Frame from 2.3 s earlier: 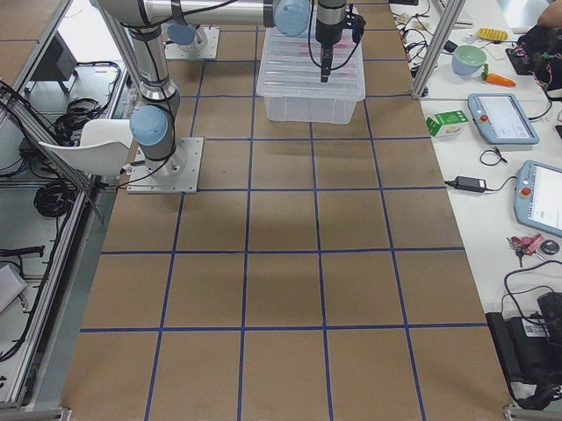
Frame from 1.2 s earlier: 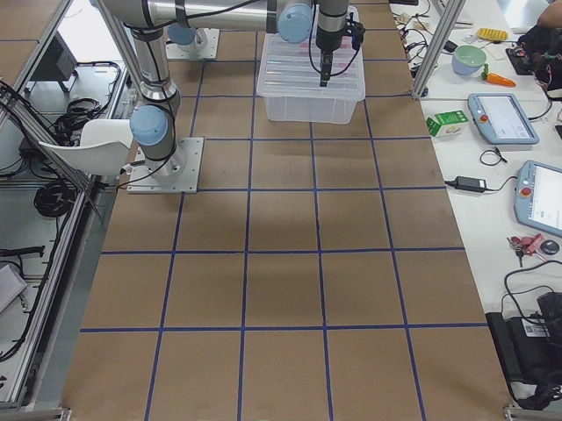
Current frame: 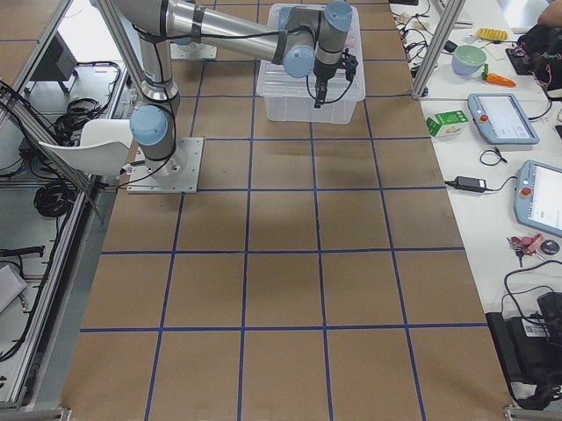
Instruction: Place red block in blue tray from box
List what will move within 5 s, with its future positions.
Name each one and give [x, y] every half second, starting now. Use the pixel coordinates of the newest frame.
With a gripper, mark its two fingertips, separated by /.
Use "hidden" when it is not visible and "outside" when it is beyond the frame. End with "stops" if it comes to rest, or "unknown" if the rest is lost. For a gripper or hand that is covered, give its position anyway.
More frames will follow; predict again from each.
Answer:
clear plastic box lid: [312, 49] [312, 49] [312, 51] [313, 53] [313, 63] [313, 68] [313, 73] [313, 76] [313, 78] stops
robot's left gripper: outside outside outside outside outside outside outside outside [308, 7]/[310, 18] [306, 18]/[308, 29] [305, 24]/[306, 34]
robot's right gripper: [317, 90]/[317, 108] [318, 93]/[317, 111] [319, 97]/[319, 116] [321, 102]/[321, 121] [323, 112]/[323, 132] [324, 120]/[324, 141] [324, 124]/[325, 144] [324, 129]/[325, 150] [323, 131]/[325, 152] [325, 122]/[326, 143] [327, 98]/[327, 119]

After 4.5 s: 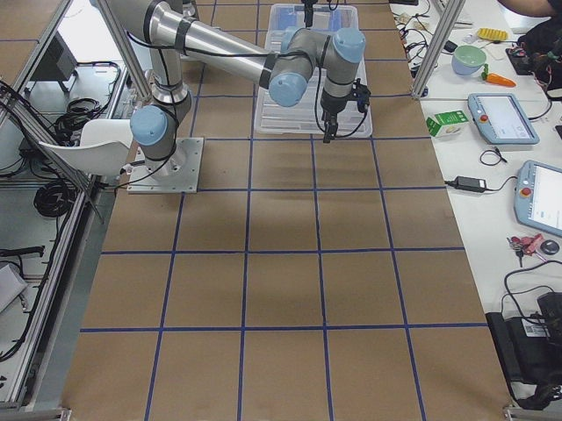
robot's left gripper: [306, 19]/[307, 29] [305, 24]/[306, 34] [305, 28]/[305, 38] [305, 30]/[305, 40] [305, 32]/[306, 43] [304, 37]/[305, 47] [303, 40]/[303, 50] [302, 46]/[302, 50] [303, 39]/[304, 43] [305, 9]/[305, 13] outside
robot's right gripper: [325, 121]/[326, 142] [327, 96]/[327, 117] [326, 89]/[326, 110] [326, 89]/[326, 111] stops

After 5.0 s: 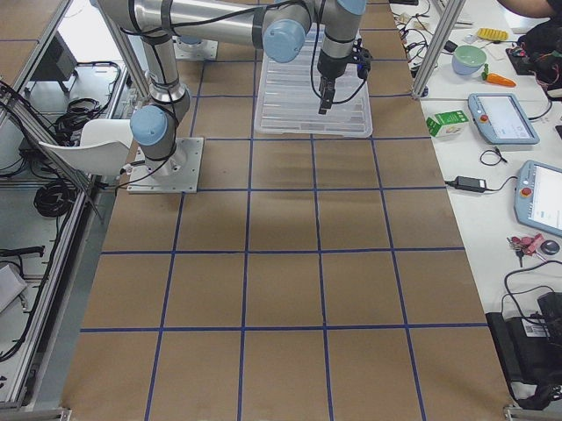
clear plastic box lid: [313, 81] [313, 81] [313, 81] [313, 81] [313, 81] [313, 80] [313, 78] [313, 71] [313, 63] [313, 57] [313, 54]
robot's left gripper: outside outside [310, 1]/[310, 3] [308, 8]/[308, 11] outside outside outside outside stops
robot's right gripper: [322, 92]/[322, 113] [324, 104]/[323, 125] [321, 133]/[322, 154] [313, 139]/[314, 161] [307, 140]/[308, 162] [305, 139]/[307, 160] [306, 135]/[308, 156] [309, 127]/[311, 147] [310, 118]/[312, 137] [311, 108]/[312, 126] [310, 103]/[311, 121]

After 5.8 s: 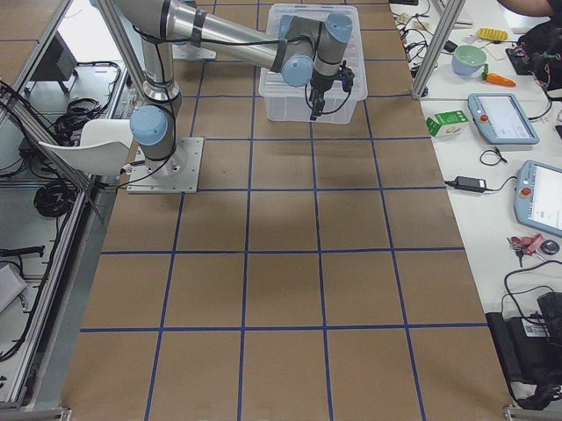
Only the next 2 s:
robot's right gripper: [312, 101]/[313, 118] [324, 86]/[325, 104] [319, 66]/[322, 84] [320, 62]/[323, 80] [313, 61]/[316, 79]

